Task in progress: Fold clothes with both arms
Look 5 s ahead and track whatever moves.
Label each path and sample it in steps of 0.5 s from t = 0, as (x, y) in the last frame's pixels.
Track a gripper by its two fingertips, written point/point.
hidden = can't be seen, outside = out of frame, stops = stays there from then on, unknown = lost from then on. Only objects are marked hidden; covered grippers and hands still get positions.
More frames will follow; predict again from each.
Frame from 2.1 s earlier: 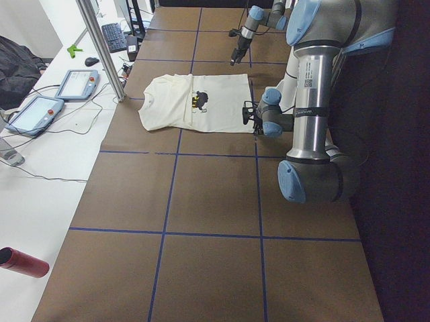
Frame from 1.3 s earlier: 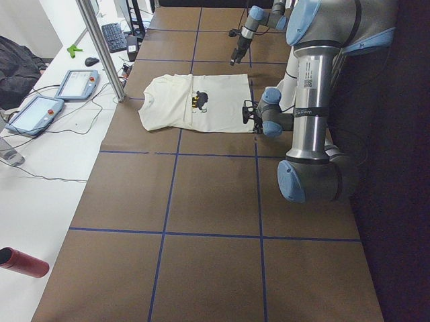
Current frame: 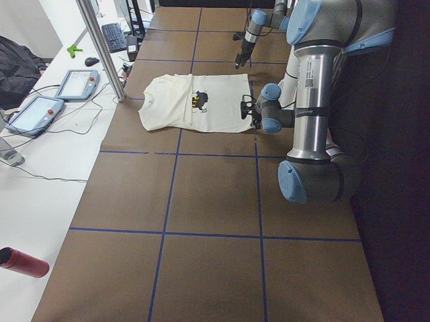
cream printed T-shirt: (198, 103) (198, 103) (198, 103) (198, 103) (198, 103) (201, 101) (204, 98) (206, 96) (203, 99) (200, 101) (197, 103)
robot's left gripper: (252, 125)/(252, 124) (250, 124)/(250, 124) (249, 123)/(249, 123) (250, 123)/(250, 123) (250, 123)/(249, 123) (250, 123)/(249, 123) (251, 117)/(251, 117) (265, 93)/(264, 92) (255, 84)/(255, 83) (219, 87)/(219, 87) (191, 99)/(191, 99)
robot's right gripper: (236, 68)/(242, 66) (241, 71)/(246, 68) (243, 73)/(247, 70) (245, 75)/(248, 73) (246, 76)/(248, 74) (246, 75)/(246, 75) (242, 70)/(242, 70) (249, 46)/(249, 46) (241, 43)/(241, 43) (210, 45)/(210, 45) (185, 53)/(185, 53)

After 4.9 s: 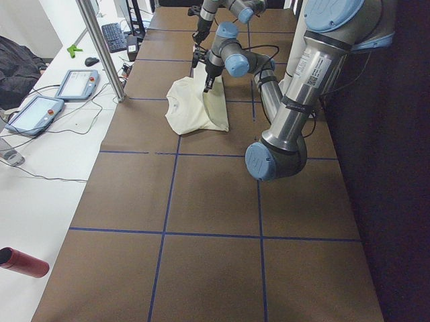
robot's left gripper: (198, 94)/(198, 94) (179, 114)/(179, 114) (172, 125)/(172, 125) (171, 124)/(171, 124) (178, 125)/(181, 117) (201, 131)/(206, 118) (216, 131)/(218, 121) (219, 130)/(221, 122) (220, 131)/(222, 123) (221, 132)/(222, 127) (222, 129)/(222, 129)
robot's right gripper: (190, 50)/(190, 50) (178, 63)/(178, 63) (179, 69)/(179, 69) (180, 71)/(181, 70) (178, 70)/(184, 65) (178, 68)/(186, 62) stops

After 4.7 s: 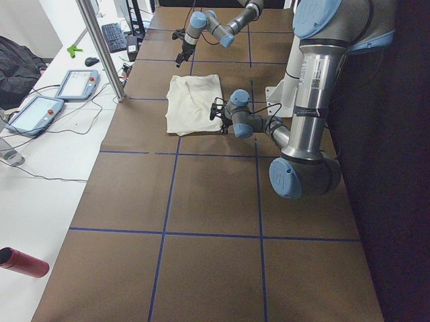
cream printed T-shirt: (195, 105) (191, 107) (186, 111) (177, 115) (172, 117) stops
robot's left gripper: (222, 130)/(222, 129) (218, 130)/(218, 130) (180, 140)/(180, 139) (145, 139)/(145, 139) (129, 136)/(129, 136) (129, 140)/(136, 131) (132, 141)/(141, 129) (133, 143)/(142, 131) stops
robot's right gripper: (178, 67)/(185, 61) (178, 67)/(185, 61) (178, 66)/(185, 61) (177, 66)/(185, 61) (178, 66)/(185, 61) (173, 71)/(181, 66) (170, 85)/(178, 81) (176, 95)/(182, 91) (179, 98)/(184, 94) (180, 98)/(183, 96) (181, 97)/(181, 97)

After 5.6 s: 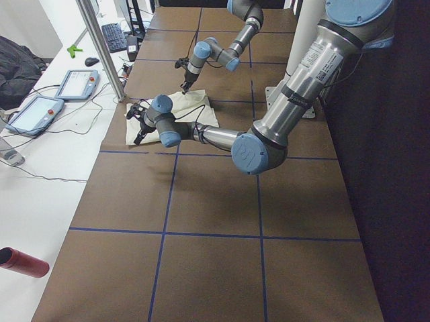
cream printed T-shirt: (171, 118) (187, 103) stops
robot's left gripper: (137, 143)/(145, 130) (137, 143)/(146, 130) (138, 142)/(147, 129) (138, 141)/(147, 129) (138, 141)/(147, 129) (139, 141)/(147, 128) (139, 141)/(148, 128) (139, 141)/(148, 128) (140, 140)/(149, 128) (141, 140)/(150, 127) (159, 130)/(166, 116)
robot's right gripper: (193, 88)/(193, 87) (207, 81)/(207, 80) (209, 81)/(212, 76) (209, 89)/(213, 83) (209, 91)/(211, 86) (209, 89)/(209, 89) (208, 88)/(208, 88) (204, 85)/(204, 85) (203, 79)/(203, 79) (205, 77)/(207, 76) (204, 73)/(208, 69)

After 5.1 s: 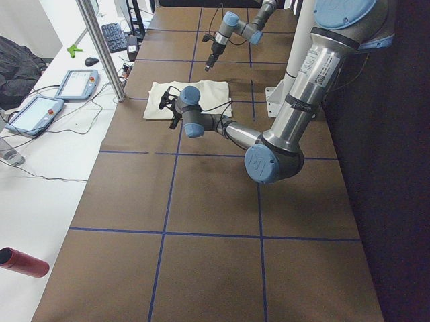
robot's left gripper: (170, 126)/(176, 112) (210, 114)/(210, 101) (223, 116)/(222, 106) (227, 117)/(225, 108) (228, 117)/(227, 108) stops

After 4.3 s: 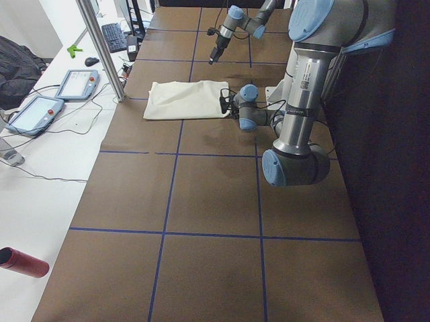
robot's right gripper: (210, 64)/(215, 62) (210, 64)/(215, 62) (210, 64)/(215, 62) (210, 68)/(218, 66) (219, 78)/(228, 76) (222, 84)/(232, 82) (221, 87)/(231, 85) (221, 88)/(230, 86) (219, 89)/(228, 87) (218, 89)/(226, 88) (219, 89)/(224, 88)

